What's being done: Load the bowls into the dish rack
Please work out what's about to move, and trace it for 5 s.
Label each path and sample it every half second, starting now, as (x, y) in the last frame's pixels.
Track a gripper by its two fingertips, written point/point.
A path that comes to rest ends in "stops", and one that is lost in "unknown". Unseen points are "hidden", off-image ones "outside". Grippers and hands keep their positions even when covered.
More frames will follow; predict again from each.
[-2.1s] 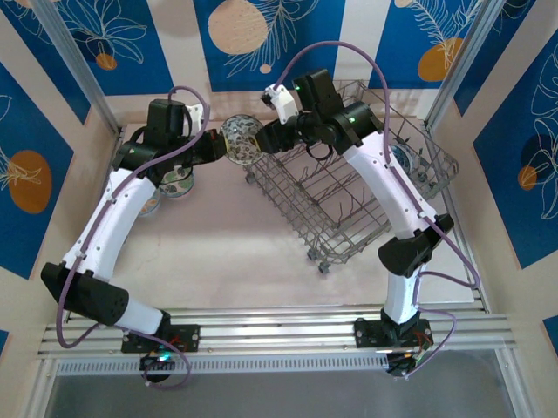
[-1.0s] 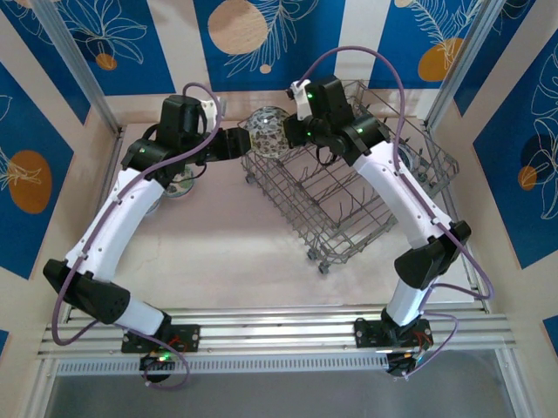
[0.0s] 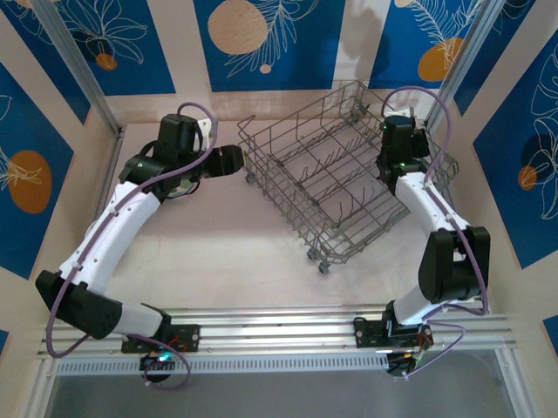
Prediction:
black and white floral bowl: (400, 143) (396, 152) (394, 154) (394, 155) (394, 155) (394, 155) (392, 157) (388, 163) stops
robot's right gripper: (419, 136)/(421, 136) (414, 140)/(415, 140) (412, 141)/(414, 141) (410, 146)/(411, 146) (411, 148)/(412, 148) (413, 151)/(414, 151) (408, 151)/(409, 151) (402, 156)/(403, 155) (386, 171)/(394, 167) (386, 169)/(403, 160) (375, 154)/(403, 140)

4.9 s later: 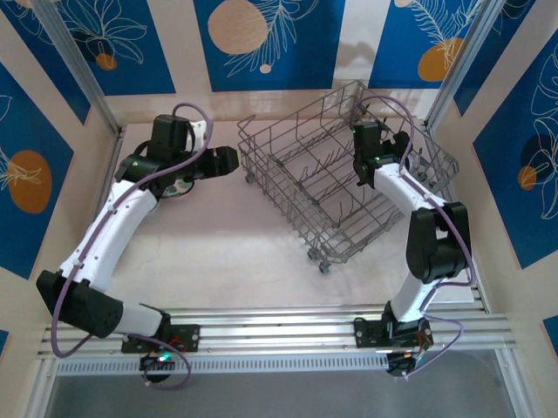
robot's left gripper: (218, 164)/(236, 160) (176, 181)/(193, 171) (140, 220)/(155, 204) (109, 240)/(121, 223) (99, 257)/(106, 240) (100, 260)/(106, 246) (102, 260)/(106, 248) (104, 259)/(108, 250) (108, 255)/(109, 251) (112, 257)/(115, 251) (114, 259)/(117, 250)
robot's right gripper: (377, 156)/(404, 141) (365, 145)/(397, 134) (347, 155)/(379, 145) (343, 157)/(374, 148) (339, 159)/(371, 150) (339, 159)/(370, 149) (337, 161)/(367, 151) (336, 161)/(367, 151) (333, 164)/(364, 153) stops

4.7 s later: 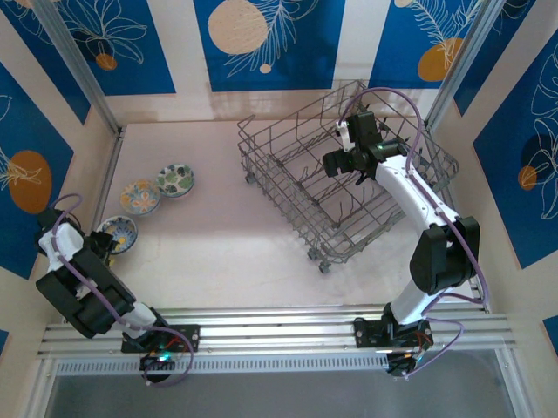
blue and yellow patterned bowl: (117, 235) (120, 234) (123, 234) (129, 234) (149, 234) (170, 231) (172, 230) stops
robot's left gripper: (113, 259)/(117, 251) (114, 258)/(118, 250) (115, 256)/(117, 251) (119, 254)/(120, 251) (139, 253)/(140, 250) (157, 248)/(160, 244) (156, 243)/(162, 236) (155, 243)/(165, 234) (154, 246)/(164, 237) (156, 245)/(162, 238) (158, 243)/(161, 240)
robot's right gripper: (332, 164)/(362, 154) (330, 164)/(360, 153) (327, 163)/(357, 153) (325, 164)/(355, 153) (319, 166)/(349, 155) (318, 167)/(348, 155) stops

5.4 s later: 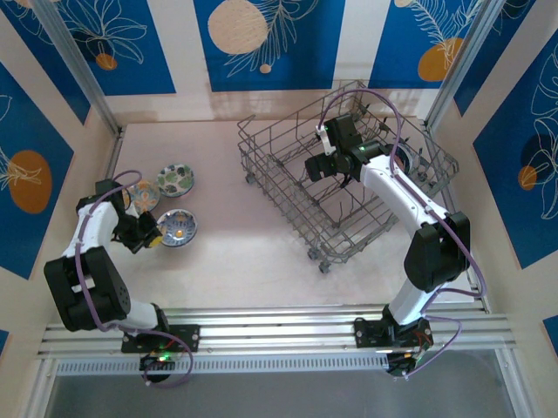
blue and yellow patterned bowl: (177, 227) (177, 227) (177, 227) (177, 227) (178, 226) (179, 224) (178, 211) (193, 181) (216, 165) (239, 153) (259, 144)
robot's left gripper: (160, 240)/(161, 240) (159, 237)/(160, 236) (156, 240)/(163, 233) (157, 240)/(164, 233) (161, 237)/(164, 233) (163, 234)/(164, 234) (163, 225)/(163, 224) (173, 194)/(173, 194) (217, 159)/(218, 159) (235, 155)/(235, 154) (241, 152)/(241, 151)
robot's right gripper: (315, 168)/(345, 156) (315, 168)/(345, 156) (315, 168)/(345, 156) (315, 168)/(345, 156) (315, 168)/(345, 156) (315, 168)/(345, 156) (315, 167)/(346, 156) (291, 152)/(318, 144) (268, 151)/(285, 149) (275, 143)/(287, 143) (279, 140)/(287, 140)

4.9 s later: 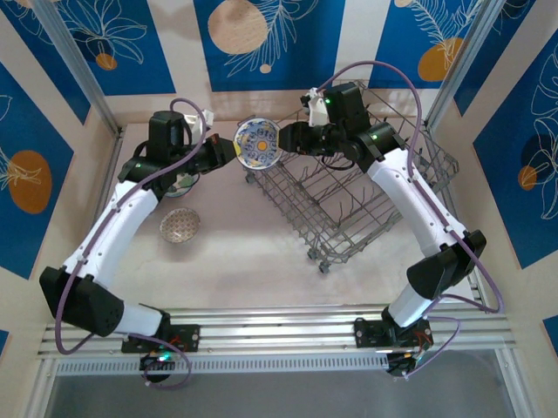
blue and yellow patterned bowl: (258, 144) (261, 145) (264, 147) (269, 147) (278, 144) (311, 135) (374, 139) (388, 155) (391, 156) (387, 163) (384, 166)
robot's left gripper: (239, 151)/(240, 150) (242, 151)/(242, 151) (244, 152)/(245, 152) (248, 153)/(249, 153) (245, 150)/(257, 147) (225, 144)/(241, 139) (215, 154)/(230, 148) (213, 159)/(228, 152) (212, 164)/(228, 157) (212, 168)/(228, 160) (212, 171)/(228, 163)
robot's right gripper: (278, 140)/(288, 141) (282, 140)/(286, 141) (284, 145)/(288, 146) (291, 146)/(291, 146) (297, 145)/(297, 145) (331, 134)/(331, 134) (393, 142)/(393, 142) (406, 151)/(406, 151) (405, 148)/(405, 148) (393, 152)/(393, 152) (390, 155)/(390, 155)

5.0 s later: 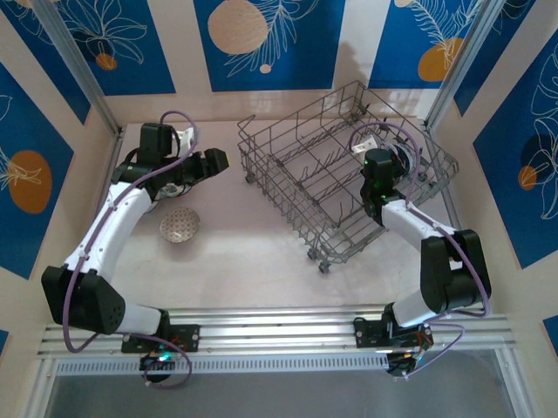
brown lattice patterned bowl: (180, 226) (180, 226) (180, 226) (180, 226) (180, 226) (180, 226) (180, 225) (184, 225) (186, 195) (207, 150) (236, 132)
robot's left gripper: (212, 171)/(228, 163) (212, 171)/(228, 163) (212, 171)/(228, 162) (208, 176)/(225, 167) (158, 194)/(177, 180) (160, 236)/(176, 224) (165, 243)/(175, 236) (172, 239)/(173, 238) (170, 215)/(171, 215) (192, 148)/(193, 147) (234, 142)/(235, 142)
robot's right gripper: (390, 155)/(390, 155) (390, 162)/(390, 162) (383, 168)/(386, 167) (379, 163)/(394, 154) (368, 158)/(398, 145) (360, 152)/(393, 140) (357, 154)/(390, 143) (353, 155)/(386, 144) (333, 139)/(366, 127) (300, 133)/(323, 124) (289, 144)/(303, 140)

